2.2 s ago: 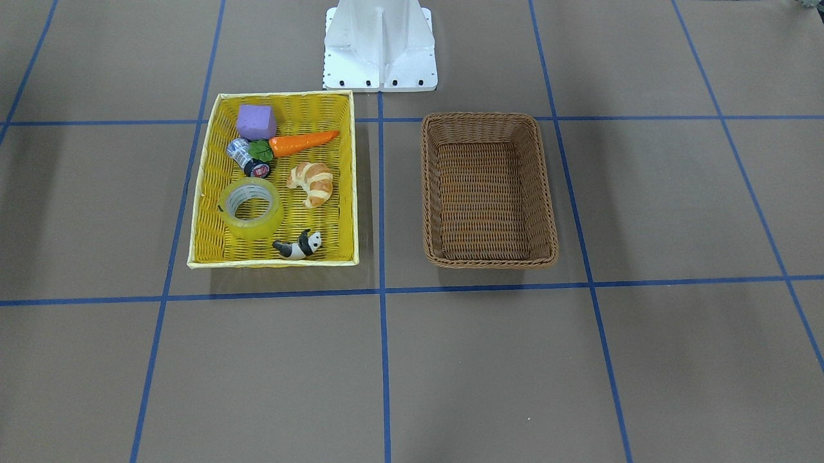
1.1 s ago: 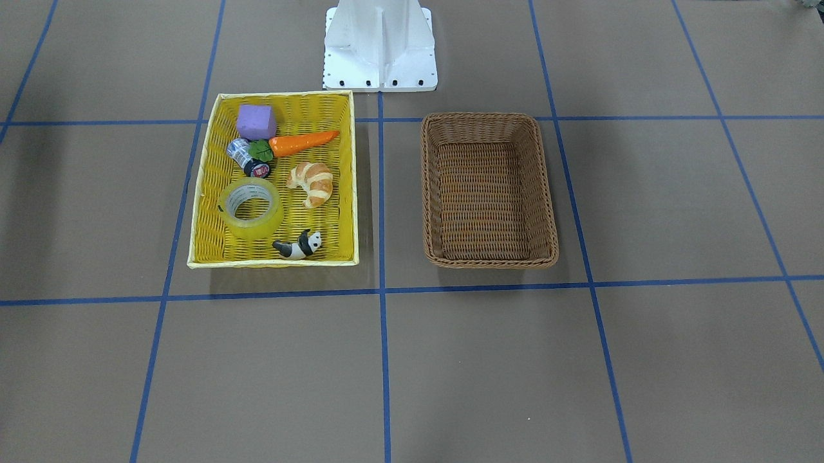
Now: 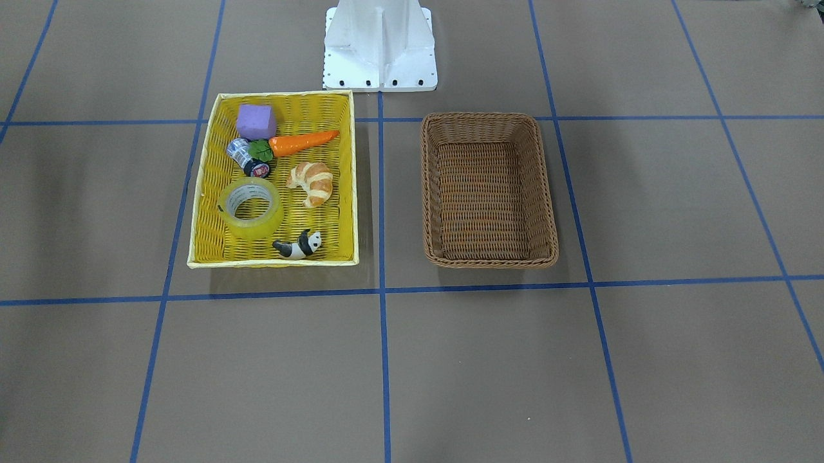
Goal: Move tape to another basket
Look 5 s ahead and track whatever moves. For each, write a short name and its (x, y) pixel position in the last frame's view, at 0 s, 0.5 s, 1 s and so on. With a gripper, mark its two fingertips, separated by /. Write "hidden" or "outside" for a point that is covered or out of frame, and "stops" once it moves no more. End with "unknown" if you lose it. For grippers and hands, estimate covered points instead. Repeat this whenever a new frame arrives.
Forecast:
yellow tape roll: (250, 207) (250, 207) (250, 207) (250, 208) (251, 209) (253, 210) (243, 215) (235, 219) (310, 207) (377, 195) (401, 186)
robot's left gripper: outside outside outside outside outside outside outside outside/(807, 192) (705, 231)/(659, 203) (559, 216)/(519, 179) (502, 200)/(463, 159)
robot's right gripper: (32, 195)/outside (185, 209)/(130, 235) (234, 206)/(188, 228) (234, 210)/(196, 233) (242, 213)/(211, 233) (238, 225)/(229, 232) (221, 228)/(210, 235) (214, 236)/(201, 242) (278, 232)/(266, 239) (365, 211)/(354, 219) (402, 200)/(391, 208)

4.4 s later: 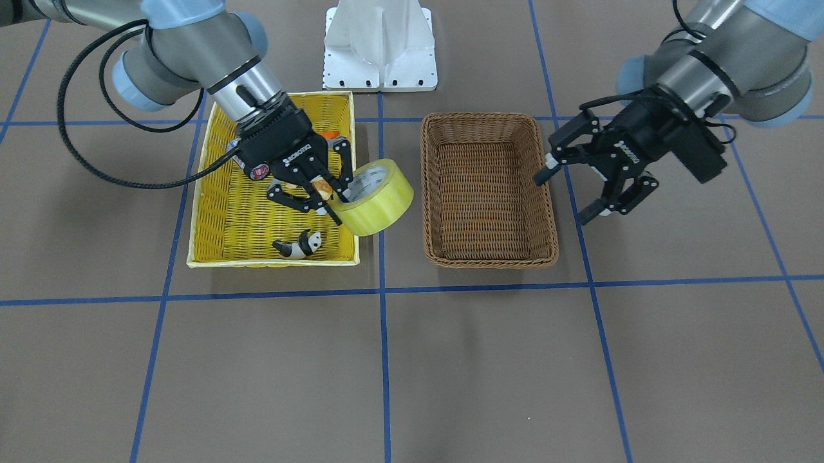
yellow tape roll: (373, 197) (398, 187) (422, 178) (436, 177) (441, 183) (446, 189) (453, 198) (461, 206) (468, 215) (484, 219) (491, 221)
robot's left gripper: (579, 219)/(538, 183) (506, 202)/(466, 161) (486, 193)/(449, 152) (475, 188)/(441, 151) (471, 190)/(449, 167) (486, 198)/(464, 178) (507, 206)/(492, 195) (514, 224)/(501, 214) (495, 218)/(483, 208) (516, 215)/(496, 198) (582, 210)/(557, 186)
robot's right gripper: (353, 216)/(342, 224) (398, 201)/(387, 209) (416, 192)/(405, 200) (419, 190)/(408, 198) (419, 153)/(376, 189) (345, 194)/(293, 224) (158, 251)/(90, 275) outside outside stops

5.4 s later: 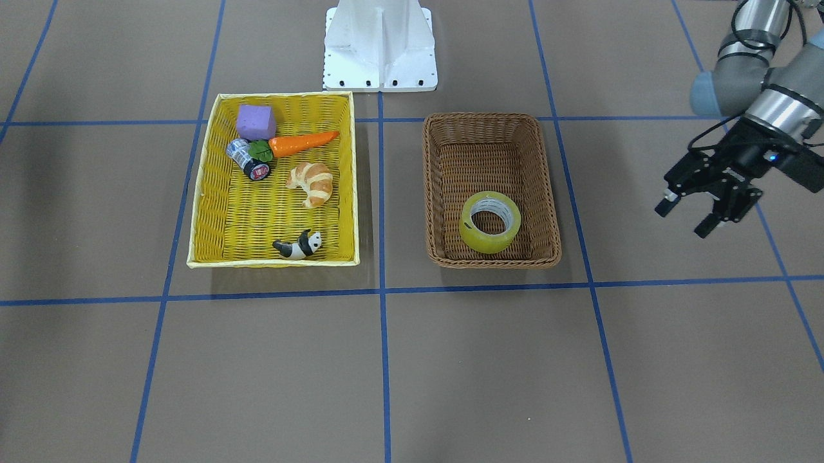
robot's left gripper: (691, 233)/(655, 213) outside/(805, 224) outside outside outside outside outside outside outside stops

